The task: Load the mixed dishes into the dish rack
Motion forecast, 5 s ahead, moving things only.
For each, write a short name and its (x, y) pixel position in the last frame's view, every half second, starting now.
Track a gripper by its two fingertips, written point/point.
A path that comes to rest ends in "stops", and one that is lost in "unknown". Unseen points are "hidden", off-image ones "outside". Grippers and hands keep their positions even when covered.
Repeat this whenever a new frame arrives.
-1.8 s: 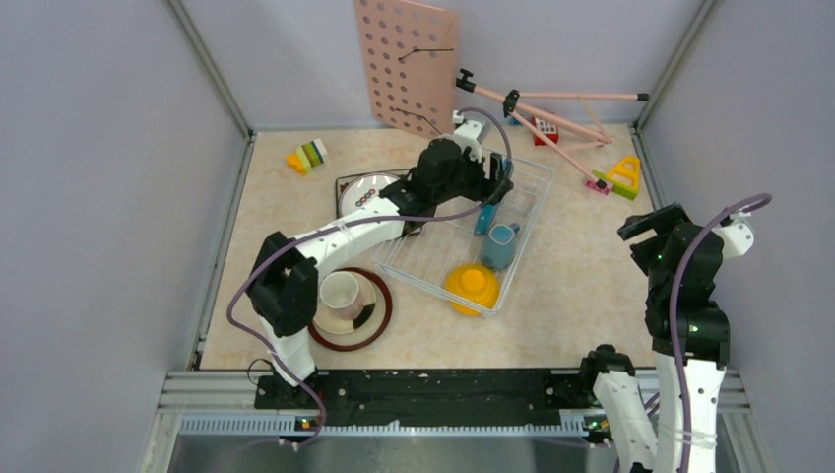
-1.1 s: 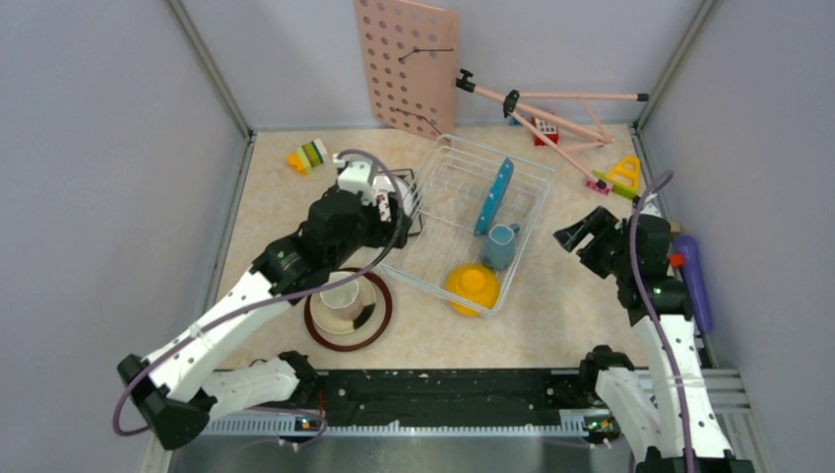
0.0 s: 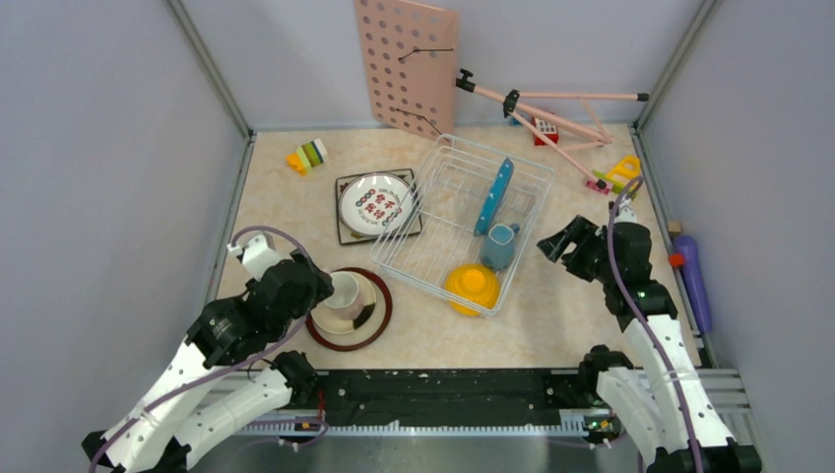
pink mug: (346, 295) (346, 295) (352, 297) (359, 281) (366, 259) (446, 205) (464, 200) stops
robot's left gripper: (300, 293)/(327, 277) (322, 303)/(340, 292) (332, 302)/(332, 302) (318, 292)/(318, 292) (340, 265)/(340, 265) (421, 208)/(421, 208) (437, 193)/(437, 193) (442, 187)/(442, 187) (446, 186)/(446, 186) (448, 189)/(448, 189) (439, 195)/(442, 192)
robot's right gripper: (540, 243)/(562, 255) (543, 239)/(565, 251) (546, 238)/(568, 251) (544, 238)/(566, 250) (518, 231)/(536, 230) (511, 226)/(515, 218) (507, 206)/(505, 208) (501, 202)/(494, 202) (496, 201)/(488, 199) (477, 196)/(476, 195) (472, 195)/(475, 198)

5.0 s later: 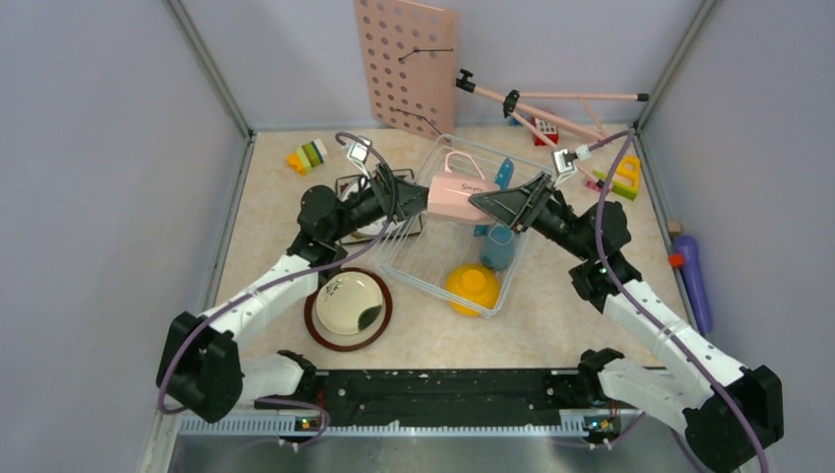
pink mug: (462, 195) (452, 219) (447, 240) (443, 260) (439, 267) (438, 270) (443, 273) (455, 282) stops
white wire dish rack: (465, 223) (465, 223) (465, 223) (465, 224) (466, 225) (469, 226) (471, 229) (476, 235) stops
yellow bowl: (472, 287) (472, 287) (472, 287) (472, 288) (475, 289) (480, 289) (488, 292) (501, 297) stops
robot's left gripper: (440, 194)/(443, 191) (356, 218)/(380, 208) (319, 256)/(347, 241) (344, 260)/(370, 250) (360, 257)/(389, 250) (373, 257)/(398, 253) (385, 267)/(399, 265) (403, 290)/(417, 289) (365, 266)/(389, 263) (322, 294)/(344, 277) (327, 275)/(343, 260)
robot's right gripper: (472, 195)/(475, 198) (463, 216)/(481, 218) (426, 244)/(453, 235) (424, 264)/(452, 253) (418, 272)/(453, 256) (420, 253)/(458, 237) (441, 245)/(480, 231) (449, 243)/(488, 231) (457, 240)/(497, 229) (466, 242)/(506, 232) (465, 242)/(503, 231)

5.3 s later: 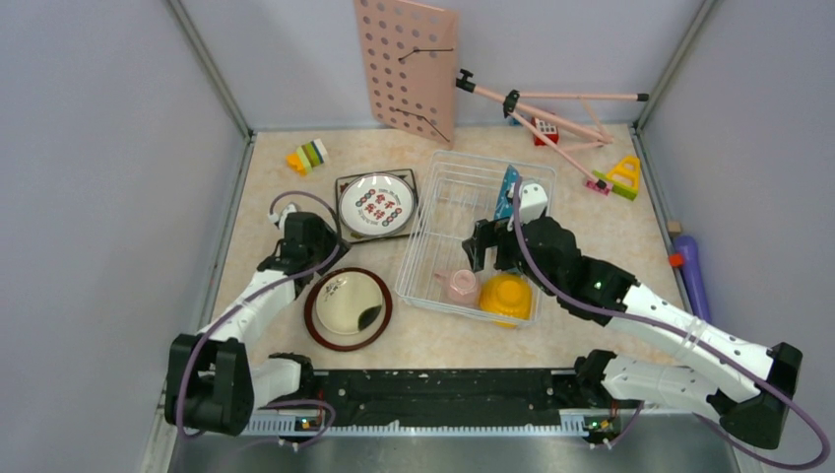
white plate with red characters: (377, 205) (377, 205) (376, 206) (370, 210) (379, 202) (397, 197) (413, 201) (422, 207) (428, 213) (436, 218) (445, 222)
robot's left gripper: (336, 257)/(348, 245) (346, 232)/(356, 221) (351, 232)/(359, 221) (345, 224)/(345, 224) (326, 218)/(326, 218) (356, 215)/(356, 215) (374, 217)/(374, 217) (382, 220)/(382, 220) (387, 223)/(387, 223) (397, 228)/(397, 228) (386, 225)/(402, 224)
robot's right gripper: (465, 241)/(504, 230) (463, 241)/(502, 229) (464, 238)/(503, 227) (463, 238)/(501, 227) (451, 246)/(487, 234) (454, 230)/(491, 227) (482, 191)/(519, 201) (470, 206)/(500, 214) (474, 199)/(499, 207) (477, 206)/(479, 206) (485, 211)/(486, 211)

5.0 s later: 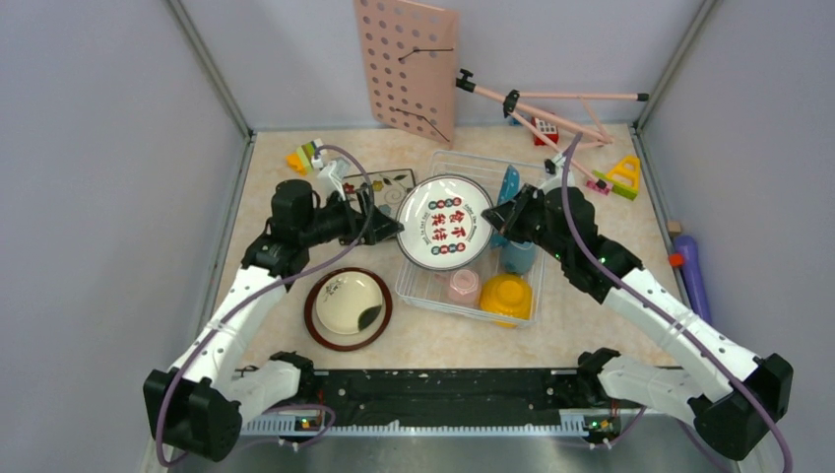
white plate with red characters: (445, 222) (444, 215) (430, 212) (418, 214) (423, 219) (413, 207) (396, 182) (405, 176) (454, 176) (475, 182) (483, 194)
robot's left gripper: (382, 225)/(402, 226) (342, 213)/(376, 227) (365, 209)/(392, 247) (397, 218)/(410, 258) (419, 246)/(419, 247) (416, 240)/(416, 240) (398, 197)/(398, 197) (412, 170)/(412, 170) (457, 172)/(458, 172) (476, 172)/(477, 172) (485, 190)/(485, 190)
robot's right gripper: (486, 211)/(486, 212) (486, 209)/(487, 210) (472, 206)/(473, 207) (459, 212)/(460, 213) (459, 209)/(460, 210) (476, 169)/(495, 200) (541, 166)/(568, 192) (575, 177)/(603, 204) stops

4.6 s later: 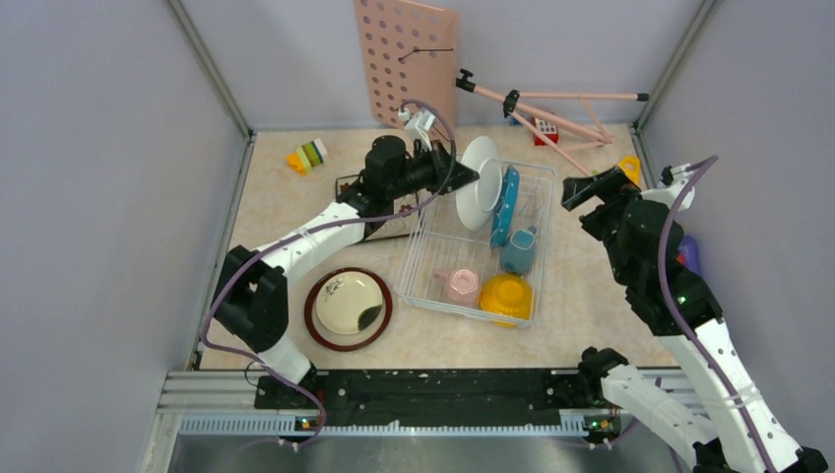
white plate with red characters: (479, 183) (484, 197) (489, 206) stops
small cream plate with dark patch: (348, 303) (348, 303) (348, 303) (348, 303) (348, 303) (348, 303) (348, 303) (347, 302) (334, 280) (331, 238) (382, 191)
robot's left gripper: (477, 174)/(478, 174) (486, 193)/(486, 193) (475, 191)/(504, 191) (409, 169)/(441, 165) (341, 232)/(366, 213) (312, 268)/(332, 246) (310, 320)/(330, 295) (329, 323)/(334, 316) (310, 301)/(310, 301) (307, 264)/(307, 264) (357, 208)/(357, 208)
robot's right gripper: (569, 179)/(599, 204) (569, 179)/(599, 204) (568, 181)/(598, 206) (570, 181)/(600, 206) (541, 188)/(574, 199) (527, 198)/(560, 203) (528, 207)/(560, 212) (529, 210)/(560, 215) (525, 209)/(556, 214) (509, 213)/(536, 216) (481, 215)/(500, 214)

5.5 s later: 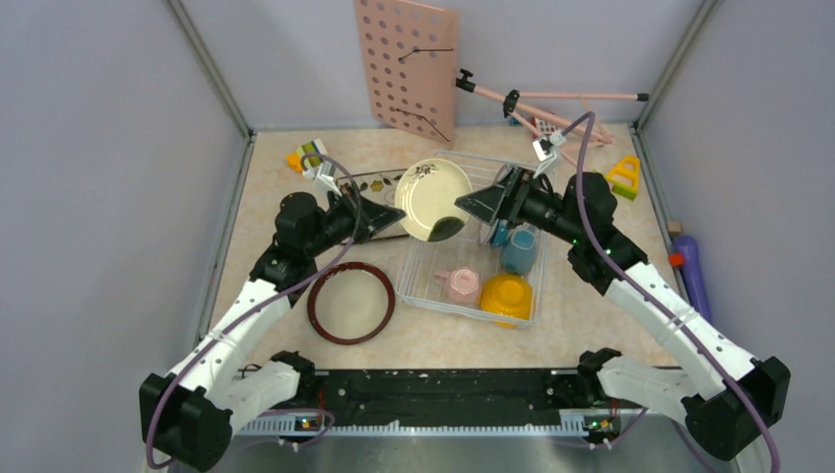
small cream plate with dark patch: (433, 200) (444, 206) (439, 212) (430, 218) (421, 225) (415, 228) (414, 224) (413, 197) (439, 183) (475, 185) (479, 193)
robot's left gripper: (402, 211)/(402, 211) (413, 215)/(413, 215) (398, 212)/(419, 209) (379, 197)/(406, 229) (407, 229)/(419, 274) (417, 246)/(420, 265) (421, 250)/(421, 250) (422, 214)/(422, 214) (442, 185)/(442, 185) (474, 176)/(474, 176) (479, 184)/(483, 183)
robot's right gripper: (457, 200)/(473, 200) (470, 195)/(475, 195) (481, 196)/(482, 196) (471, 203)/(472, 203) (446, 222)/(447, 222) (440, 225)/(441, 225) (439, 208)/(458, 222) (492, 180)/(515, 190) (543, 185)/(569, 190) stops

